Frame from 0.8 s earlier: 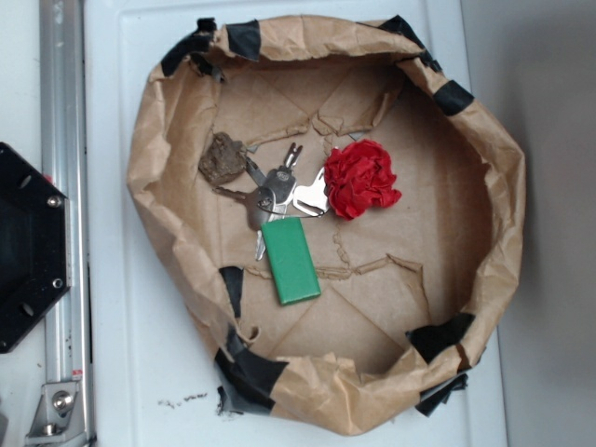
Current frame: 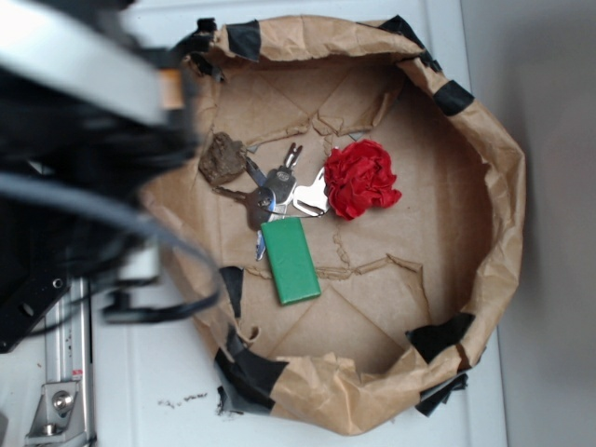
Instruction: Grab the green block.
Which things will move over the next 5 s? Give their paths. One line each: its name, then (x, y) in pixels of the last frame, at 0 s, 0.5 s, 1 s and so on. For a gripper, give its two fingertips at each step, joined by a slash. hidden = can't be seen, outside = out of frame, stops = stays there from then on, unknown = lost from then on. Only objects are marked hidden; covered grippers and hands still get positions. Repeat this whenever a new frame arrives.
green block: (291, 261) (291, 261) hidden hidden (291, 261) (291, 261) hidden hidden hidden hidden (319, 189)
red crumpled paper: (361, 179) (361, 179) (361, 179) (379, 186) (391, 187) (395, 179) (398, 185) (401, 194) (406, 194) hidden hidden
bunch of keys: (276, 197) hidden (276, 197) (290, 195) (298, 194) hidden hidden hidden (298, 194) stops
black robot gripper: outside (315, 121)/(253, 270) (321, 177)/(265, 284) (337, 194)/(264, 276) (346, 202)/(263, 270) (343, 195)/(263, 266) (343, 205)/(272, 272) (343, 220)/(284, 279) (343, 237)/(305, 276) (350, 198)/(315, 237) (354, 175)/(321, 214)

